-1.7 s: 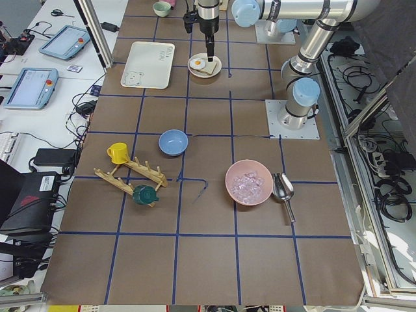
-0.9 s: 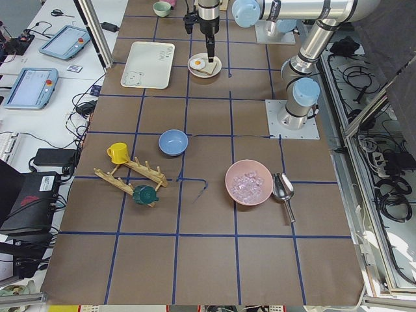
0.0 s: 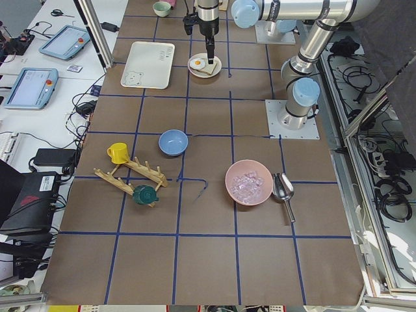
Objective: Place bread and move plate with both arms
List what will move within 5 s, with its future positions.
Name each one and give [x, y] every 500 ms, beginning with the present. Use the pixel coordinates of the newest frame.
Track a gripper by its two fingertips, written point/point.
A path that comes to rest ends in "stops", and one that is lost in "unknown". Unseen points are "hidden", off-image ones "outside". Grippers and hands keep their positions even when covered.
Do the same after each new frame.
robot's right gripper: outside outside outside outside outside outside [211, 2]/outside [214, 7]/[211, 1] [214, 5]/[213, 2] stops

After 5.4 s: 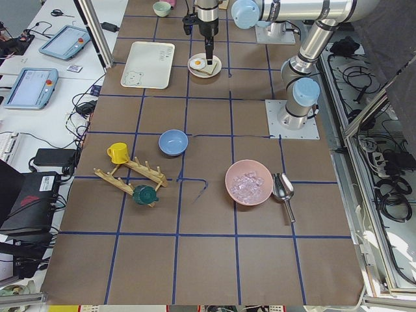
plain bread slice: hidden hidden hidden hidden hidden hidden hidden hidden hidden [197, 39] [200, 51]
robot's right gripper: [214, 3]/[214, 3] [214, 3]/[214, 1] [213, 2]/[213, 1] [213, 2]/[213, 1] [214, 1]/[213, 0] outside outside outside [195, 14]/[195, 13] [199, 44]/[199, 44] [202, 60]/[202, 60]

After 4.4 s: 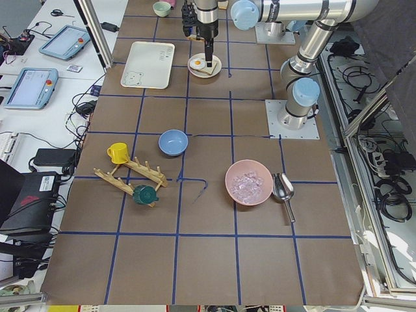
plain bread slice: [197, 38] [200, 49] [203, 60] [203, 64] [203, 64] [203, 64] [203, 64] [203, 64] hidden hidden hidden
round cream plate: [205, 66] [205, 66] [205, 66] [205, 66] [205, 66] [205, 66] [205, 66] [205, 66] [204, 66] [202, 65] [192, 61]
robot's left gripper: [210, 68]/[210, 55] [210, 68]/[210, 55] [209, 68]/[210, 56] [207, 69]/[208, 56] [200, 72]/[200, 59] [195, 77]/[195, 63] [196, 82]/[196, 70] [199, 82]/[199, 73] [202, 82]/[202, 74] [202, 78]/[202, 77] [197, 74]/[197, 73]
robot's right gripper: [199, 41]/[199, 40] [201, 59]/[202, 58] [202, 63]/[203, 61] [189, 48]/[192, 37] [187, 12]/[186, 2] outside outside outside outside stops

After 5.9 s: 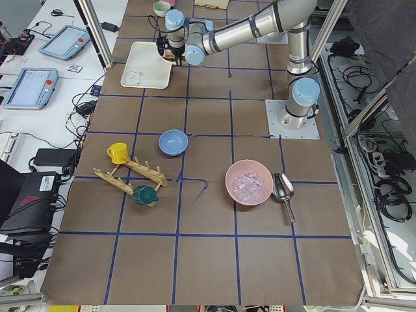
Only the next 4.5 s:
plain bread slice: [173, 53] hidden hidden hidden hidden hidden hidden [154, 55] stops
round cream plate: [175, 54] [160, 53] [154, 54] [155, 56] stops
robot's left gripper: [179, 65]/[179, 64] [160, 66]/[160, 65] [151, 68]/[151, 67] [151, 68]/[151, 67] [150, 69]/[152, 60] [152, 70]/[153, 55] [164, 62]/[165, 47] [186, 56]/[187, 42] [198, 53]/[198, 40] [201, 54]/[201, 41]

